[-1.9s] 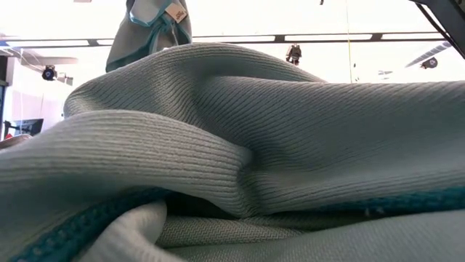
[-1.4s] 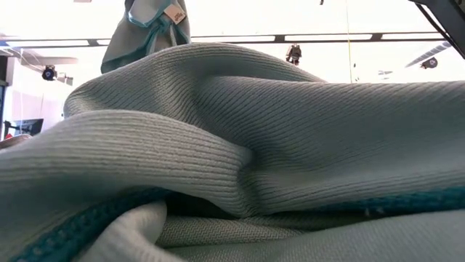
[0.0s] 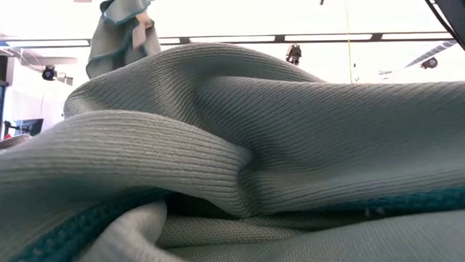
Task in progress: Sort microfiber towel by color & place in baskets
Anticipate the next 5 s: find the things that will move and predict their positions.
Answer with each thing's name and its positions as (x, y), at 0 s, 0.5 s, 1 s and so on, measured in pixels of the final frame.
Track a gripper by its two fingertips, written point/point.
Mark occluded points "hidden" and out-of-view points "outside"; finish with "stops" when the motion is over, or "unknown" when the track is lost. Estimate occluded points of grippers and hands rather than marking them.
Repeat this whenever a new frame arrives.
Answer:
light teal towel with tag: (124, 55) (111, 65) (116, 84) (120, 106) hidden hidden hidden hidden hidden hidden hidden
robot's left gripper: outside outside (128, 33)/(128, 33) (136, 50)/(137, 50) (134, 42)/(137, 42) (122, 26)/(121, 20) (85, 75)/(85, 69) (67, 114)/(68, 109) (53, 132)/(55, 127) (64, 143)/(67, 138) (73, 156)/(77, 151)
robot's right gripper: outside outside outside outside outside (209, 5)/(216, 12) (224, 12)/(230, 19) (230, 12)/(236, 18) (233, 13)/(239, 20) (233, 13)/(238, 20) (240, 17)/(245, 23)

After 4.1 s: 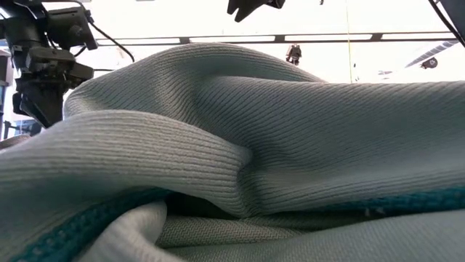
beige waffle towel: (25, 156) (25, 156) (25, 156) (25, 156) (25, 156) hidden hidden hidden hidden (243, 106) hidden
robot's left gripper: (55, 133)/(57, 128) (67, 146)/(70, 141) (77, 158)/(81, 153) (101, 162)/(105, 157) (98, 180)/(102, 176) (106, 182)/(109, 179) (116, 179)/(117, 178) (184, 112)/(184, 112) (222, 47)/(222, 47) (263, 45)/(263, 45) (295, 45)/(295, 45)
robot's right gripper: (233, 13)/(238, 20) (233, 13)/(239, 20) (243, 18)/(247, 24) (249, 20)/(252, 26) (257, 24)/(260, 28) (260, 24)/(263, 29) (261, 24)/(264, 29) (261, 24)/(264, 29) (262, 23)/(264, 27) (271, 1)/(274, 6) outside

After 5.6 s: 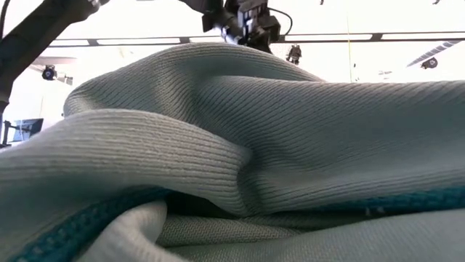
robot's left gripper: (277, 65)/(277, 65) (258, 120)/(259, 116) (263, 116)/(263, 111) (273, 114)/(274, 108) (271, 124)/(271, 117) (267, 142)/(268, 136) (263, 149)/(265, 143) (264, 151)/(266, 147) (265, 150)/(265, 149) (283, 118)/(283, 118) (293, 56)/(293, 56)
robot's right gripper: outside (298, 8)/(300, 13) (308, 30)/(310, 34) (312, 35)/(314, 38) (312, 31)/(314, 35) stops

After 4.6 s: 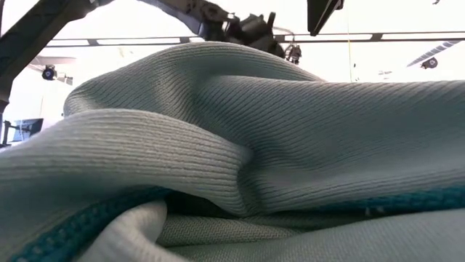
beige waffle towel: hidden (309, 98) (307, 87) (310, 75) (311, 69) (318, 74) (325, 87) (325, 99) (322, 111) hidden hidden
robot's left gripper: (287, 103)/(287, 103) (293, 48)/(293, 48) (287, 24)/(287, 24) (291, 9)/(291, 9) outside (300, 0)/(300, 0) (310, 23)/(310, 23) (311, 39)/(312, 38) (307, 56)/(311, 51) (302, 72)/(305, 66) (292, 39)/(294, 32)
robot's right gripper: (312, 31)/(314, 35) (313, 30)/(315, 34) (309, 2)/(311, 8) outside stops

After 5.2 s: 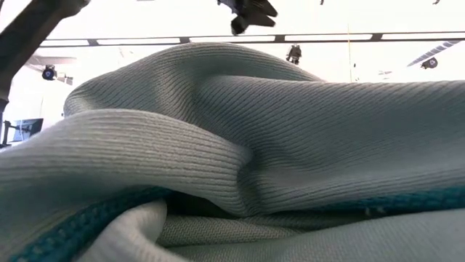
ribbed teal-edged towel: (232, 164) (232, 164) (232, 164) (232, 164) (232, 164) (232, 164) (232, 164) (232, 164) (232, 172) (231, 183) (228, 194)
robot's left gripper: (274, 22)/(275, 15) outside outside outside (99, 10)/outside (89, 53)/(84, 41) (100, 37)/(93, 23) (106, 20)/(100, 6) outside stops
robot's right gripper: outside outside outside (306, 10)/(312, 15) (321, 38)/(329, 42) (305, 26)/(315, 36) (335, 6)/(348, 23) (444, 45)/(448, 68) (363, 87)/(377, 122) (327, 178)/(341, 193) (284, 194)/(300, 203)

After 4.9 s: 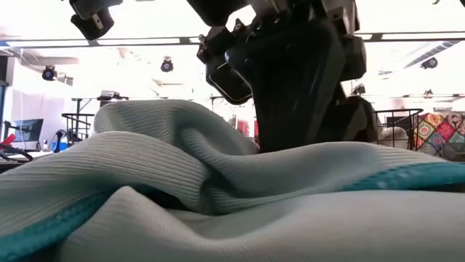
ribbed teal-edged towel: (228, 194) (227, 197) (177, 170) (170, 183) (171, 187) (171, 189) (172, 192) (173, 195) (173, 196) (175, 199) (178, 202)
robot's right gripper: (288, 194)/(304, 204) (286, 196)/(292, 200) (186, 94)/(192, 100) outside/(153, 5) (231, 48)/(234, 52) (235, 95)/(238, 98) (185, 91)/(190, 96) (204, 120)/(209, 125) (159, 117)/(165, 122) (197, 165)/(203, 169) (217, 189)/(223, 192)

